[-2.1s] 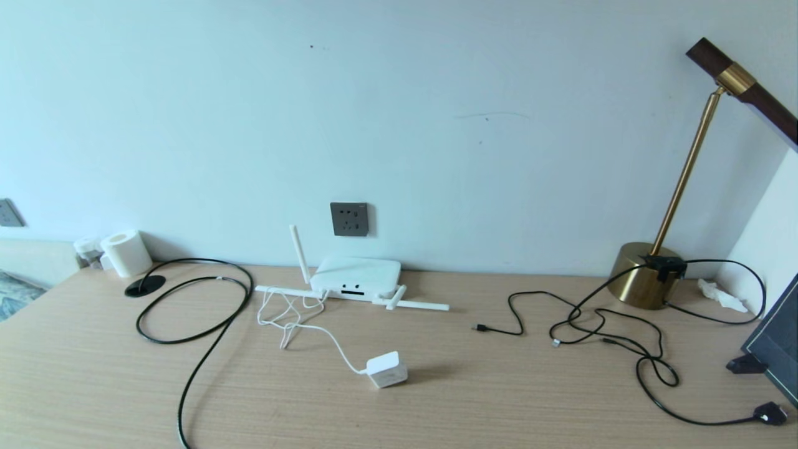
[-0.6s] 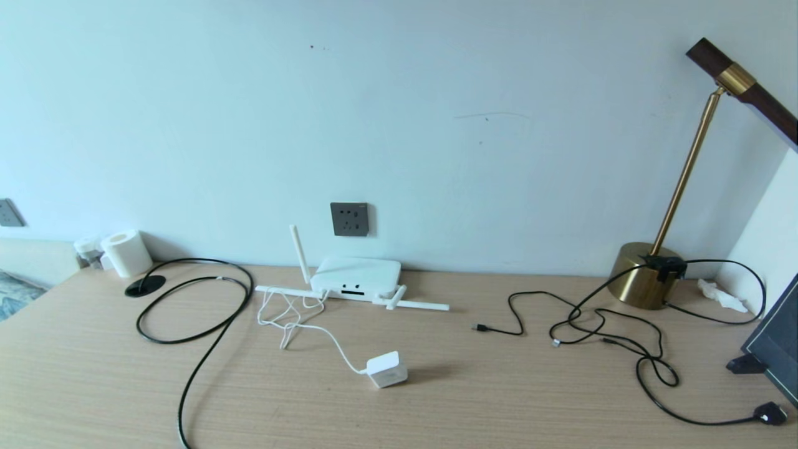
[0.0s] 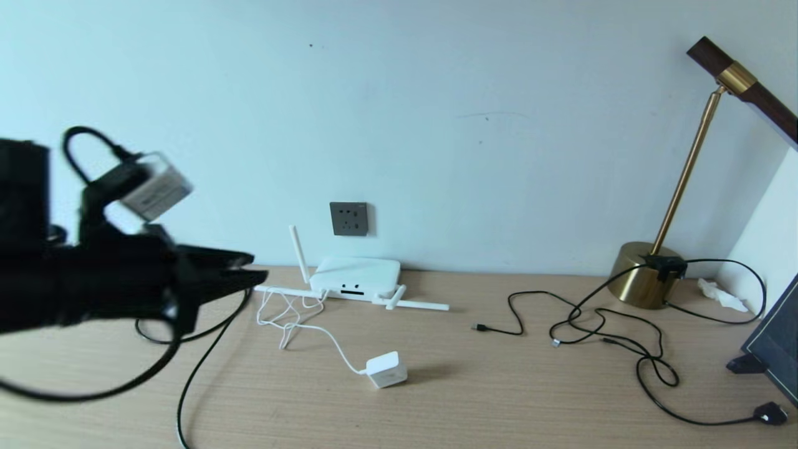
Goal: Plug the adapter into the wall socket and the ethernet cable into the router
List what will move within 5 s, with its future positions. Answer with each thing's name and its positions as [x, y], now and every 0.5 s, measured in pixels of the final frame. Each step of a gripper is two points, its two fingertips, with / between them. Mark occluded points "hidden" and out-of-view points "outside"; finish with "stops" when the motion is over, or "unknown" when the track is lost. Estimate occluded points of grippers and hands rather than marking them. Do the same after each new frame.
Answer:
robot's left gripper: [243, 262]/[257, 275] [356, 255]/[371, 291] [367, 285]/[381, 332] [355, 310]/[365, 373] [341, 348]/[346, 423] [354, 337]/[355, 405] [354, 339]/[350, 406] [368, 333]/[363, 394] [370, 344]/[364, 405] stops

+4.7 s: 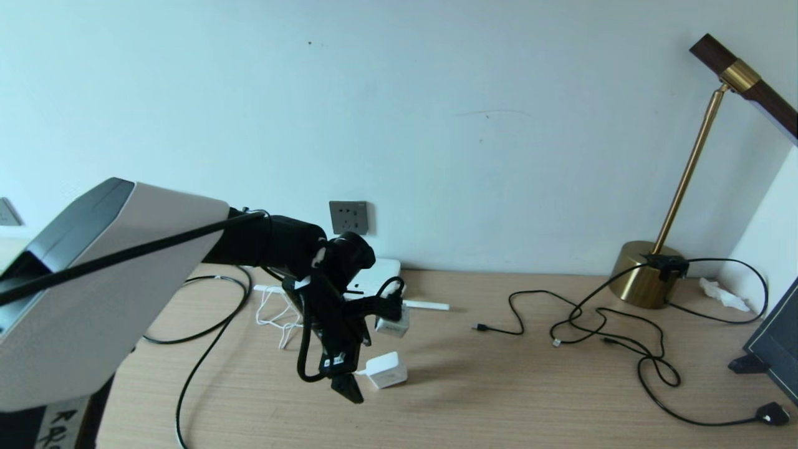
robot's left gripper: [366, 344]/[361, 401] [370, 346]/[364, 403] [380, 352]/[374, 409] [380, 356]/[374, 413] [374, 360]/[367, 418] [371, 361]/[363, 420] [361, 353]/[355, 412] [359, 353]/[353, 412] [359, 353]/[353, 411] [358, 341]/[354, 398] [357, 338]/[353, 395]

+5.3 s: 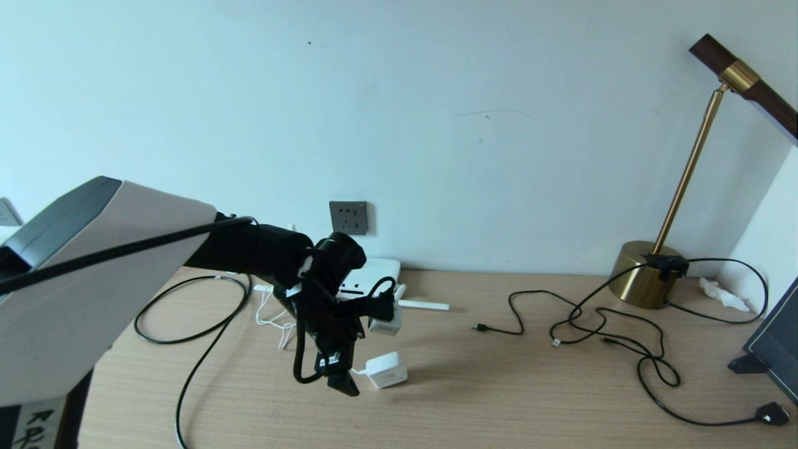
robot's left gripper: [357, 336]/[354, 393] [359, 334]/[355, 390] [361, 334]/[357, 390] [364, 331]/[361, 387] [366, 330]/[362, 386] [372, 330]/[368, 387] stops

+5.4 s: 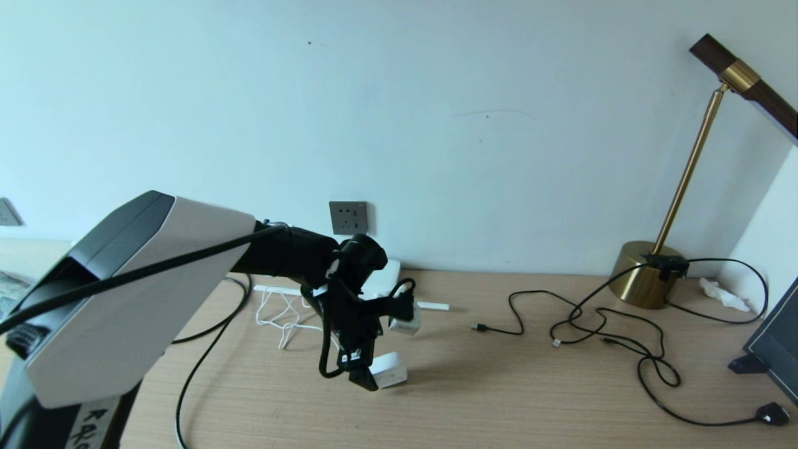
white power adapter: [387, 369] [387, 369] [387, 369] [388, 361] [387, 356] [386, 363] [351, 383] [243, 399] [233, 357] [281, 275] [319, 241]
robot's left gripper: [377, 334]/[374, 388] [379, 334]/[376, 388] [380, 333]/[377, 386] [381, 342]/[379, 374] [382, 349]/[381, 363] [382, 354]/[381, 368] [347, 375]/[345, 394] [230, 396]/[229, 419] [225, 358]/[227, 377] [276, 285]/[284, 295] [315, 245]/[328, 247]

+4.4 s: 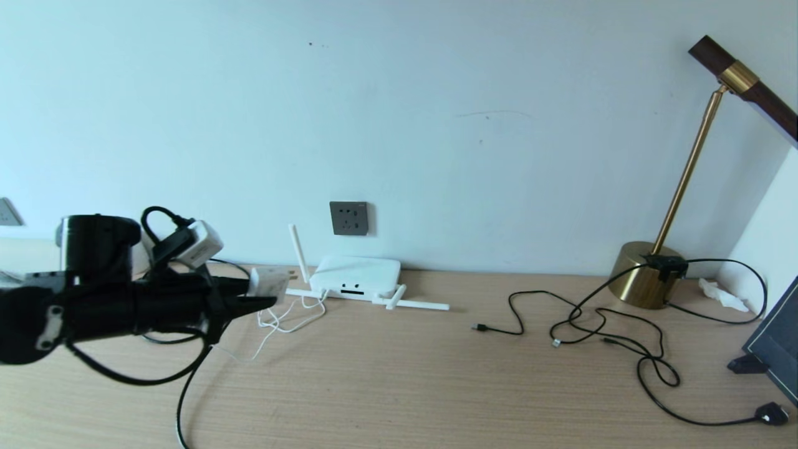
white power adapter: [268, 283] [319, 245] [322, 226] [327, 227] [332, 226] [334, 223] stops
robot's left gripper: [261, 294]/[268, 305] [313, 250]/[325, 254] [321, 234]/[334, 235] [327, 235]/[339, 236] [328, 233]/[339, 234] stops

